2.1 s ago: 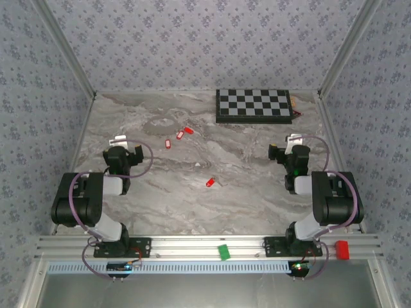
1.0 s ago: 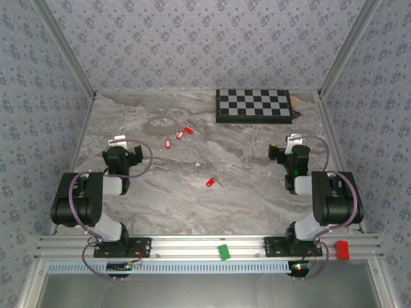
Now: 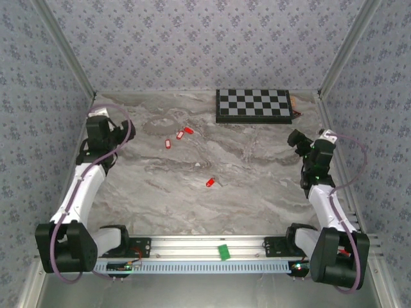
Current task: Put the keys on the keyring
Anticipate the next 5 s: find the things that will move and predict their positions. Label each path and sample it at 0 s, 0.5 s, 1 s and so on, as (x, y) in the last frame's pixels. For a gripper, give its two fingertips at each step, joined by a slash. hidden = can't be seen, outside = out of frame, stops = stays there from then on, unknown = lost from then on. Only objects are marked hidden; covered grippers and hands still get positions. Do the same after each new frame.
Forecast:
metal keyring plate with red tags: (165, 128) (165, 128) (165, 128) (164, 140) (164, 156) stops
robot's left gripper: (104, 133)/(126, 125) (138, 130)/(145, 127) (149, 128)/(155, 126) (151, 144)/(157, 142) (152, 169)/(161, 165) (154, 165)/(164, 162) (153, 164)/(162, 163) (151, 176)/(159, 176) (151, 173)/(158, 174) (153, 174)/(157, 175) (153, 176)/(153, 176)
robot's right gripper: (297, 132)/(316, 144) (261, 130)/(281, 134) (243, 138)/(264, 139) (239, 140)/(260, 140) (231, 143)/(252, 142) (232, 138)/(254, 138) (231, 139)/(254, 139) stops

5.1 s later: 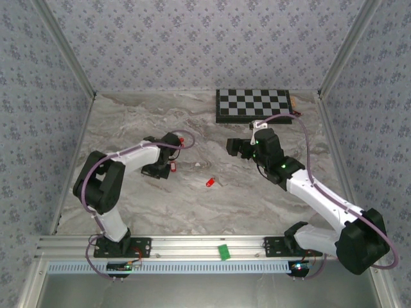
metal keyring plate with red tags: (163, 158) (172, 152) (180, 154) (186, 147) (190, 141) (195, 133) (202, 127) (207, 124) (205, 123) (202, 123) (202, 124)
robot's left gripper: (153, 175)/(153, 175) (165, 143)/(165, 143) (176, 136)/(176, 136) (186, 128)/(186, 129) (190, 119)/(190, 120) (193, 112)/(193, 112) (196, 101)/(196, 101) stops
robot's right gripper: (231, 141)/(253, 141) (231, 141)/(253, 141) (231, 140)/(253, 139) (224, 136)/(237, 133) (220, 110)/(239, 109) (217, 109)/(235, 107) (218, 100)/(226, 98) (214, 96)/(217, 94) (208, 98)/(209, 97) (203, 100)/(204, 100) (201, 101)/(201, 101)

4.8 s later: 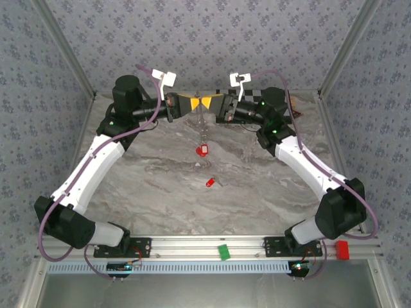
metal keyring plate with red tags: (201, 124) (202, 124) (203, 129) (203, 137) (205, 135) (201, 132) (204, 141) (207, 131) (209, 121) stops
robot's left gripper: (197, 100)/(197, 101) (196, 101)/(197, 101) (187, 107)/(189, 108) (194, 112)/(196, 113) (198, 112)/(200, 114) (200, 115)/(201, 116) (202, 116)/(202, 116) (205, 108)/(205, 108) (205, 100)/(205, 100) (205, 100)/(205, 100) (206, 104)/(206, 104)
robot's right gripper: (202, 100)/(203, 100) (201, 102)/(201, 102) (206, 111)/(206, 111) (205, 114)/(205, 114) (204, 115)/(204, 115) (203, 116)/(203, 116) (204, 115)/(204, 115) (226, 100)/(227, 99) (219, 100)/(220, 99) (213, 103)/(215, 102) (212, 103)/(213, 102)

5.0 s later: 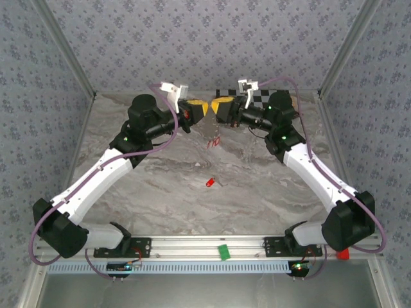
metal keyring plate with red tags: (209, 123) (208, 125) (210, 124) (214, 121) (215, 129) (212, 126) (214, 126) (209, 128) (205, 130) (195, 136) (185, 144)
robot's left gripper: (206, 104)/(206, 104) (208, 106)/(208, 106) (210, 101)/(210, 101) (212, 101)/(212, 101) (213, 101)/(214, 101) (213, 102)/(214, 103) (213, 104)/(213, 104) (213, 105)/(214, 105) (211, 106)/(211, 106) (190, 117)/(190, 117) (176, 126)/(176, 126)
robot's right gripper: (212, 103)/(213, 102) (219, 96)/(220, 95) (217, 100)/(217, 99) (216, 101)/(216, 101) (216, 102)/(216, 102) (215, 103)/(215, 103) (216, 104)/(216, 104) (226, 101)/(227, 99) (227, 109)/(230, 107) (226, 153)/(233, 152) (214, 175)/(222, 174)

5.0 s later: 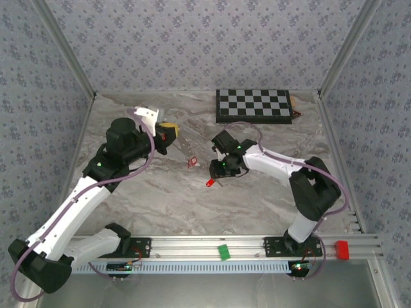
metal keyring plate with red tags: (184, 145) (180, 150) (178, 149) (178, 148) (180, 149) (183, 145) (195, 137) (200, 144) (201, 149) (205, 144) (206, 146)
key with red tag: (213, 182) (213, 182) (213, 182) (213, 182) hidden (217, 144) (217, 126) (220, 121) (218, 125) (212, 127) (211, 128)
robot's left gripper: (176, 126)/(176, 126) (172, 131)/(172, 131) (170, 132)/(170, 132) (169, 131)/(169, 131) (170, 132)/(170, 132) (177, 123)/(177, 123) (186, 120)/(187, 120) (199, 123)/(199, 124) (202, 126)/(202, 126) stops
robot's right gripper: (214, 175)/(221, 174) (212, 176)/(217, 175) (212, 177)/(216, 176) (214, 178)/(215, 178) (217, 167)/(217, 167) (218, 139)/(218, 139) (219, 120)/(220, 120) (224, 112)/(224, 112) (218, 123)/(218, 123) (215, 124)/(215, 124) (214, 125)/(214, 124)

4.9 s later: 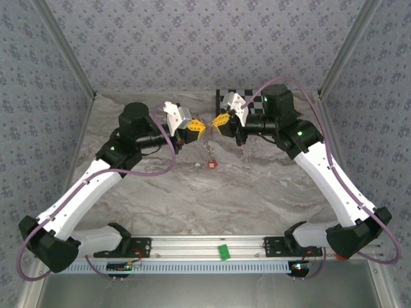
robot's left gripper: (204, 127)/(204, 127) (204, 127)/(204, 127) (204, 126)/(204, 126) (204, 125)/(204, 125) (203, 122)/(203, 122) (202, 121)/(202, 122) (203, 123)/(203, 123) (203, 123)/(204, 123) (201, 120)/(201, 121) (200, 119)/(200, 119) (203, 122)/(203, 123)

